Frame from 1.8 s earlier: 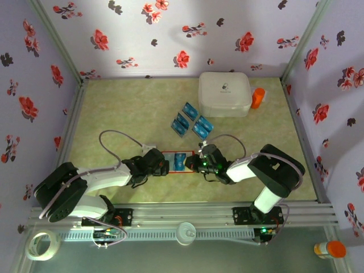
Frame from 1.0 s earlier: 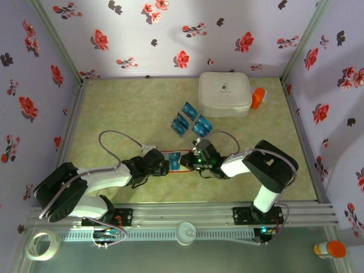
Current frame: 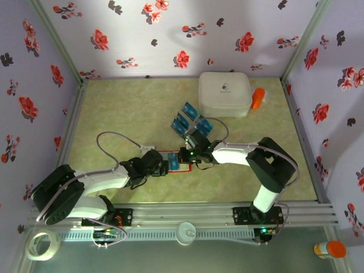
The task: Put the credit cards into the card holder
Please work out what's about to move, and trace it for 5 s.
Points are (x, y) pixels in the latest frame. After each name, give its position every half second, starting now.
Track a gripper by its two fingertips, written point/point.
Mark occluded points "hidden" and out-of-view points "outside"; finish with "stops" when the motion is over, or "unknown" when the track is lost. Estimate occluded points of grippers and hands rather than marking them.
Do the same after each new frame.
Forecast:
blue credit card: (173, 161) (171, 162) (165, 162) stops
robot's left gripper: (145, 165)/(164, 164) (136, 168)/(156, 167) (136, 168)/(156, 167) (135, 168)/(155, 166) (129, 168)/(149, 165) (129, 169)/(148, 166) (136, 161)/(156, 157) (145, 162)/(164, 159) (149, 163)/(168, 161) stops
robot's right gripper: (179, 159)/(179, 159) (177, 160)/(177, 160) (170, 160)/(170, 160) (170, 161)/(170, 161) (171, 160)/(171, 160) (168, 161)/(169, 161) (174, 150)/(175, 150) (183, 151)/(185, 151) (181, 151)/(183, 151) (178, 158)/(179, 157) (176, 158)/(177, 158)

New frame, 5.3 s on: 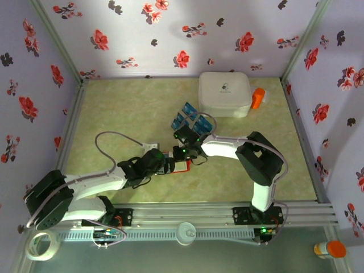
robot's left gripper: (152, 162)/(171, 162) (151, 167)/(170, 167) (151, 167)/(169, 167) (150, 167)/(169, 167) (147, 165)/(166, 164) (132, 167)/(151, 163) (127, 169)/(147, 165) (127, 169)/(147, 164) (130, 170)/(149, 166) (137, 166)/(156, 164) (138, 168)/(157, 166)
robot's right gripper: (176, 158)/(177, 158) (175, 158)/(176, 158) (174, 154)/(181, 155) (171, 155)/(179, 156) (165, 154)/(174, 156) (156, 154)/(165, 155) (152, 156)/(161, 158) (158, 154)/(165, 156) (165, 157)/(165, 157) (162, 158)/(163, 159) (161, 156)/(161, 156)

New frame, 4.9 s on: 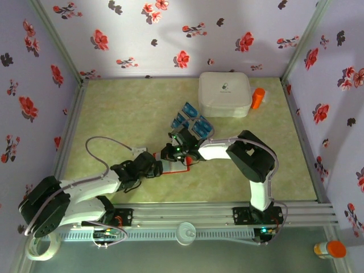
blue credit card: (200, 131) (200, 131) (200, 131) (200, 130) (200, 130) (200, 129) (186, 139) (172, 149) (166, 155) stops
robot's right gripper: (161, 157)/(162, 157) (168, 141)/(171, 142) (194, 124)/(201, 123) (198, 127)/(204, 125) (199, 129)/(202, 128) (197, 125)/(197, 124) (179, 140)/(179, 140) (172, 150)/(173, 149) (169, 153)/(169, 153) stops

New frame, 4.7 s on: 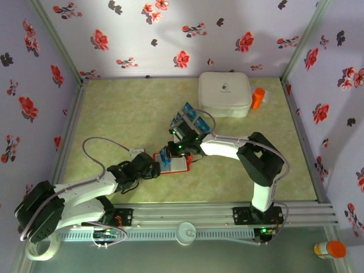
blue credit card: (165, 156) (165, 156) (165, 156) (166, 156) (168, 155) (168, 155) (171, 153) (176, 153) stops
robot's right gripper: (168, 154)/(168, 154) (167, 154)/(168, 154) (167, 154)/(167, 154) (171, 153)/(171, 153) (170, 153)/(170, 153) (170, 153)/(170, 153) (171, 152)/(171, 152) (181, 151)/(181, 151) stops

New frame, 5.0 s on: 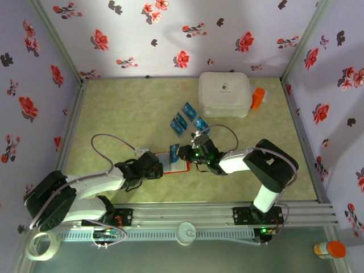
blue credit card: (174, 154) (173, 153) (173, 154) (173, 156) (173, 158) (173, 160) stops
robot's right gripper: (178, 152)/(178, 152) (177, 151)/(177, 151) (177, 153)/(178, 153) (177, 155)/(178, 155) (177, 157)/(177, 157) (178, 159)/(178, 159) (178, 161)/(178, 161) (177, 161)/(177, 161) (175, 160)/(175, 160) (172, 159)/(176, 161) (173, 158)/(178, 158)

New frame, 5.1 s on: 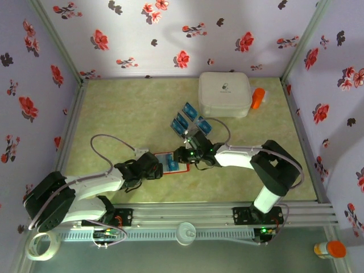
blue credit card: (172, 162) (169, 162) (167, 163) (166, 163) (166, 163) (164, 163) (163, 165) stops
robot's left gripper: (138, 169)/(158, 168) (138, 169)/(158, 168) (137, 169)/(156, 168) (130, 165)/(149, 161) (129, 167)/(149, 165) stops
robot's right gripper: (174, 157)/(177, 158) (176, 160)/(177, 160) (170, 161)/(170, 161) (173, 158)/(173, 158) (172, 158)/(172, 158) (170, 160)/(170, 159) (167, 161)/(167, 161) (168, 159)/(168, 159) (169, 161)/(169, 161) (166, 163)/(167, 163) (166, 164)/(167, 164)

